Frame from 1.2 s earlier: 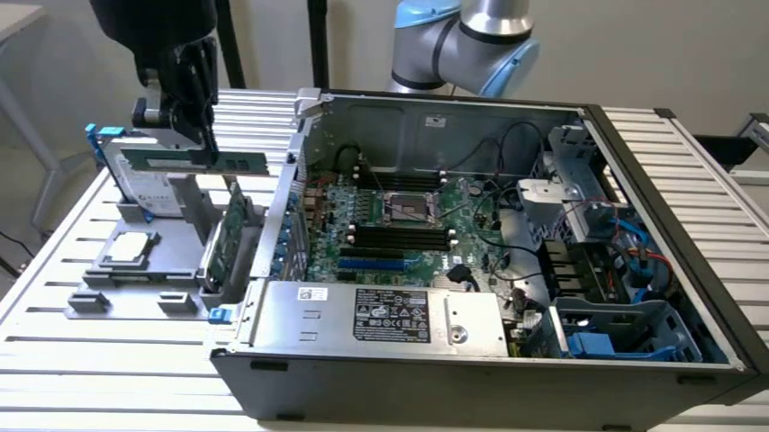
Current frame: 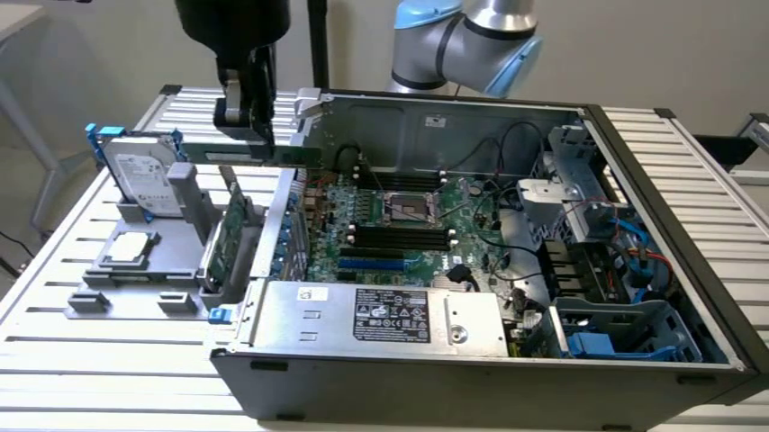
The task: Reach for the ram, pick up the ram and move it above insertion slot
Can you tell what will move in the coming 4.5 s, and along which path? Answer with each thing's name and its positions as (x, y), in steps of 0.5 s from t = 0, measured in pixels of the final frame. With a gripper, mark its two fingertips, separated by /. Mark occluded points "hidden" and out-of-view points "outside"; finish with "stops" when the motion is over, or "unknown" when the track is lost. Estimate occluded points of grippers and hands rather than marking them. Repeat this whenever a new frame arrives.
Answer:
green RAM module: (251, 155) (277, 153) (301, 152) (324, 150) (340, 147) (356, 143) (372, 140) (381, 142) (390, 146) (398, 150)
gripper: (273, 153)/(272, 155) (297, 151)/(296, 154) (320, 150)/(320, 152) (343, 148)/(343, 151) (364, 146)/(364, 149) (378, 142)/(378, 145) (389, 138)/(389, 140) (401, 140)/(401, 142) (409, 144)/(409, 146) (414, 148)/(414, 150)

